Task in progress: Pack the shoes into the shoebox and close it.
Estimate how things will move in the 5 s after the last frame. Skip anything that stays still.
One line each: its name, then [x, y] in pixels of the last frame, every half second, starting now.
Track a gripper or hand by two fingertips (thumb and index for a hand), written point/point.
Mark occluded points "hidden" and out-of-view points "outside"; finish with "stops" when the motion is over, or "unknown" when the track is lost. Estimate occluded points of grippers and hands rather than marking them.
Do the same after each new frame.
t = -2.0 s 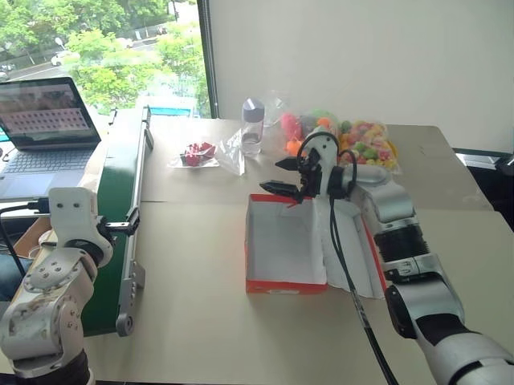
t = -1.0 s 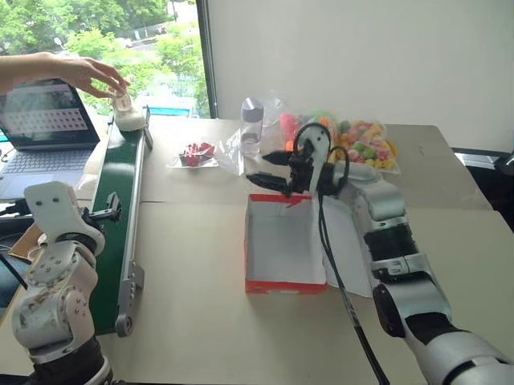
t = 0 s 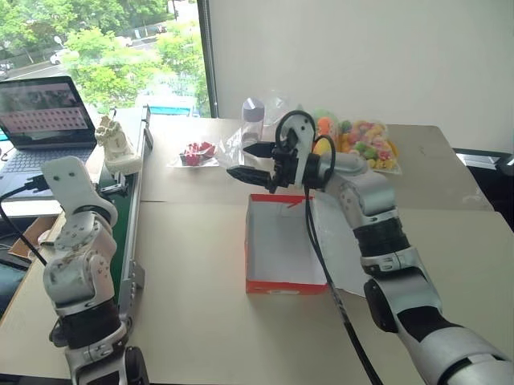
cream perforated shoe: [118, 148] [112, 174] [111, 207] [156, 178] [201, 149] [253, 138] [266, 148] [267, 151] [279, 184] [300, 222] [310, 249]
left gripper: [80, 181]/[122, 172] [87, 180]/[124, 172] [99, 191]/[115, 186] [147, 159]/[161, 156] [195, 128]/[207, 125] [251, 115]/[262, 114] [264, 123]/[275, 124] [268, 124]/[279, 126] [244, 143]/[262, 152] [222, 167]/[243, 181] [222, 166]/[243, 180]
right gripper: [226, 170]/[243, 148] [227, 168]/[243, 148] [228, 169]/[246, 149] [243, 132]/[255, 123] [258, 96]/[264, 98] [264, 79]/[267, 86] [270, 86]/[272, 95] [277, 92]/[279, 99] [278, 133]/[282, 135] [285, 179]/[290, 176] [287, 210]/[292, 207]

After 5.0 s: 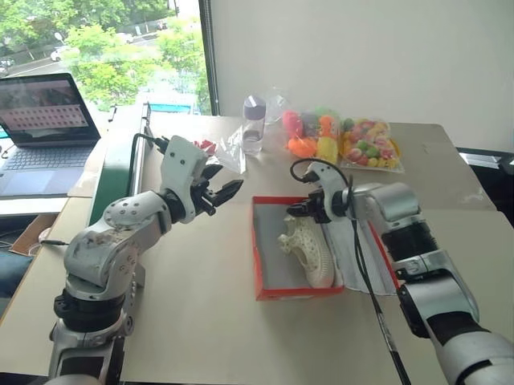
cream perforated shoe: [310, 249] [299, 240] [299, 239] [298, 239] [299, 239] [299, 239] [300, 239] [300, 239] [304, 239] [299, 239] [299, 239]
cream perforated shoe: hidden hidden [14, 113] [61, 106] [82, 127] [102, 148] [107, 173] [108, 184] [128, 140] [234, 105] [263, 100]
left gripper: [222, 166]/[243, 180] [226, 168]/[247, 183] [157, 164]/[191, 172] [98, 171]/[141, 173] [81, 182]/[125, 183] [64, 194]/[109, 193] [59, 201]/[104, 201] [81, 200]/[121, 201] [116, 160]/[141, 163] [220, 130]/[240, 133] [247, 124]/[268, 128]
right gripper: [287, 210]/[292, 207] [276, 208]/[296, 192] [258, 173]/[273, 155] [243, 164]/[257, 143] [232, 168]/[247, 147] [221, 172]/[238, 150] [221, 177]/[239, 155] [228, 170]/[247, 151] [226, 144]/[247, 133] [262, 66]/[270, 79] [269, 76]/[278, 85]
human hand: outside outside [1, 99]/[8, 92] [26, 82]/[47, 75] outside outside outside outside outside outside outside

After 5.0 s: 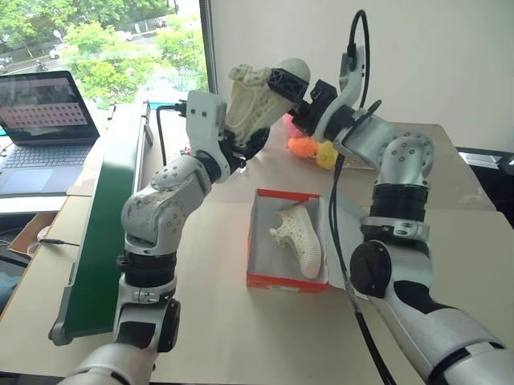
cream perforated shoe: [263, 100] [277, 102] [296, 126] [278, 208] [277, 236] [278, 239] [274, 239] [266, 237] stops
left gripper: [247, 124]/[268, 128] [240, 133]/[264, 143] [223, 151]/[253, 171] [216, 159]/[245, 179] [214, 163]/[244, 182] [217, 165]/[246, 185] [221, 168]/[249, 189] [226, 171]/[253, 193] [228, 173]/[253, 196] [212, 186]/[235, 211] [214, 196]/[234, 226]
right gripper: [269, 76]/[278, 85] [285, 86]/[291, 87] [304, 106]/[309, 103] [277, 188]/[283, 184] [273, 217]/[279, 213] [266, 222]/[272, 217] [259, 222]/[264, 218] [251, 217]/[256, 213] [261, 203]/[265, 200] [260, 193]/[264, 191] [258, 206]/[262, 202]

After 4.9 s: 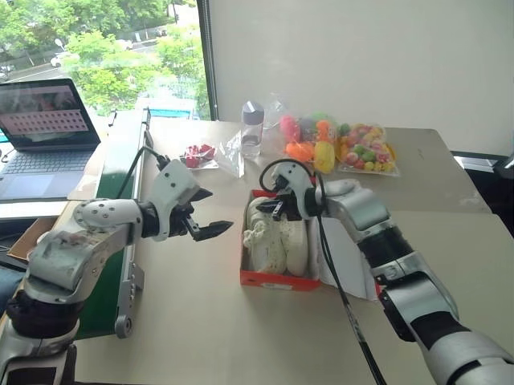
red shoebox with hinged lid: [308, 244] [309, 244] [312, 245] [314, 245] [314, 244] [330, 233] [321, 229] [298, 232] [286, 235] stops
left gripper: [213, 194]/[234, 223] [220, 204]/[237, 237] [235, 214]/[243, 250] [250, 212]/[248, 247] [241, 213]/[235, 247] [230, 213]/[224, 249] [222, 215]/[218, 251] [208, 218]/[209, 255] [200, 218]/[206, 254] [195, 210]/[207, 245] [191, 203]/[208, 235]
right gripper: [256, 207]/[260, 204] [264, 200]/[268, 197] [302, 208]/[306, 205] [342, 278]/[345, 276] [331, 311]/[334, 308] [364, 269]/[367, 266] [348, 240]/[351, 238] [294, 227]/[297, 224] [273, 219]/[276, 216] [284, 213]/[288, 210] [296, 208]/[299, 204]

